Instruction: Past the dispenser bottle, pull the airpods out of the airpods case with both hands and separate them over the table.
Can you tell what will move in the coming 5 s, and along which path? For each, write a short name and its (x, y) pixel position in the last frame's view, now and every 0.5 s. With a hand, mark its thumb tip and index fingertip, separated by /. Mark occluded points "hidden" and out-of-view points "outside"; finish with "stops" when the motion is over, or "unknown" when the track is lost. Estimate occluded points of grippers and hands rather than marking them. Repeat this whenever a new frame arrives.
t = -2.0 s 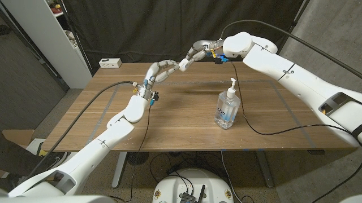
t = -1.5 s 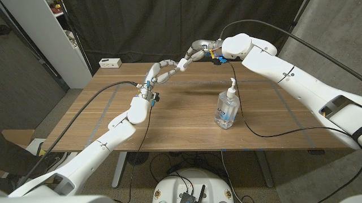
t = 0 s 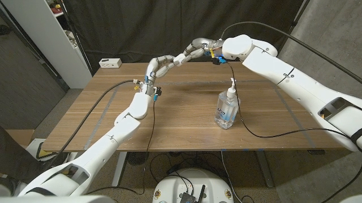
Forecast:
white AirPods case: (179, 60) (189, 52) (199, 45) (208, 39) (211, 38) (214, 39) (215, 39) (217, 40) (217, 41) stops
left robot hand: (175, 64)/(175, 59) (184, 57)/(185, 51) (194, 50)/(195, 43) (203, 44)/(203, 36) (206, 43)/(207, 36) (209, 44)/(209, 37) (211, 45)/(211, 37) (212, 46)/(213, 38) stops
right robot hand: (183, 60)/(183, 55) (194, 54)/(194, 48) (205, 47)/(204, 42) (215, 42)/(214, 37) (218, 44)/(217, 39) (220, 43)/(219, 37) (221, 42)/(220, 36) (221, 41)/(221, 36) (221, 42)/(221, 37) (221, 43)/(221, 38) (222, 45)/(222, 39)

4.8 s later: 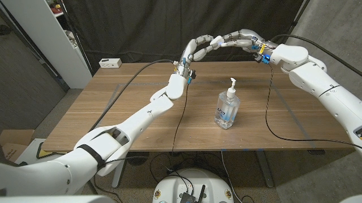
white AirPods case: (217, 42) (219, 43) (220, 43) (221, 47) (223, 46) (223, 45) (223, 45) (223, 46) (224, 48) stops
left robot hand: (213, 47)/(214, 39) (214, 46)/(214, 41) (215, 45)/(214, 41) (214, 42)/(215, 46) (217, 41)/(216, 45) (217, 43)/(217, 46) (216, 45)/(218, 47) (215, 46)/(218, 48) (217, 46)/(218, 50) (221, 49)/(220, 51) (219, 52)/(220, 50)
right robot hand: (221, 45)/(221, 38) (223, 45)/(223, 39) (225, 46)/(225, 40) (226, 48)/(226, 42) (227, 47)/(228, 41) (227, 47)/(228, 41) (227, 47)/(228, 42) (227, 48)/(228, 42) (228, 49)/(228, 43) stops

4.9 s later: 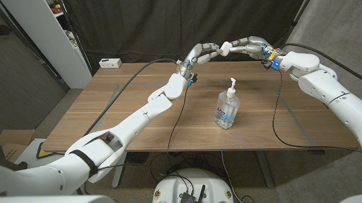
white AirPods case: (226, 48) (226, 48) (227, 49) (228, 49) (227, 49) (228, 46) (228, 44) (228, 43) (229, 40) (232, 39) (232, 38)
white AirPod earbud: hidden hidden (224, 49) (224, 49) (224, 49) (224, 46) (224, 44) (224, 44) (225, 41) (228, 40) (229, 39)
white AirPod earbud: hidden hidden (226, 45) (227, 45) (227, 45) (228, 42) (228, 40) (228, 39) (229, 37) (232, 35) (233, 34)
left robot hand: (219, 52)/(220, 50) (218, 52)/(220, 50) (219, 51)/(222, 51) (220, 52)/(223, 51) (220, 54)/(223, 52) (221, 56)/(224, 53) (221, 57)/(224, 54) (218, 56)/(221, 54) (219, 52)/(220, 49) (217, 42)/(216, 40) (213, 36)/(212, 33)
right robot hand: (230, 50)/(230, 44) (230, 50)/(230, 44) (231, 50)/(232, 44) (232, 49)/(232, 45) (233, 49)/(232, 45) (232, 50)/(233, 44) (231, 51)/(234, 43) (229, 51)/(233, 43) (230, 48)/(234, 41) (234, 45)/(237, 39) (237, 43)/(239, 37)

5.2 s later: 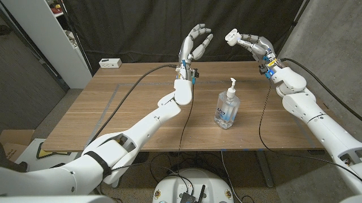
left robot hand: (212, 34)/(211, 30) (215, 37)/(214, 32) (218, 39)/(217, 34) (220, 40)/(219, 36) (221, 41)/(221, 38) stops

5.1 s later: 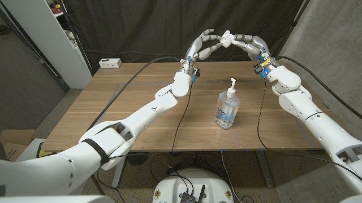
white AirPod earbud: (223, 39) (224, 40) (223, 41) (220, 42) (216, 44) (209, 55) (204, 73) (196, 94) (196, 105) stops
left robot hand: (221, 44)/(222, 38) (223, 45)/(223, 40) (223, 45)/(222, 41) (219, 44)/(218, 42) (215, 44)/(214, 42) (208, 55)/(208, 54) (203, 72)/(204, 71) (194, 84)/(197, 84) (189, 91)/(190, 91) (189, 81)/(189, 75) (199, 66)/(199, 59)

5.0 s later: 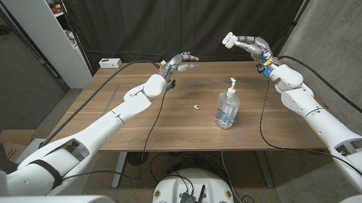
white AirPod earbud: (229, 37) (228, 37) (228, 38) (227, 39) (226, 39) (226, 40) (225, 40) (224, 40) (223, 41) stops
left robot hand: (199, 66)/(199, 59) (206, 55)/(206, 47) (212, 50)/(212, 43) (218, 45)/(218, 39) (221, 44)/(221, 38) (221, 45)/(223, 38) (222, 45)/(224, 39) (221, 45)/(224, 39) (220, 45)/(223, 39) (219, 44)/(222, 40) (219, 43)/(220, 40)

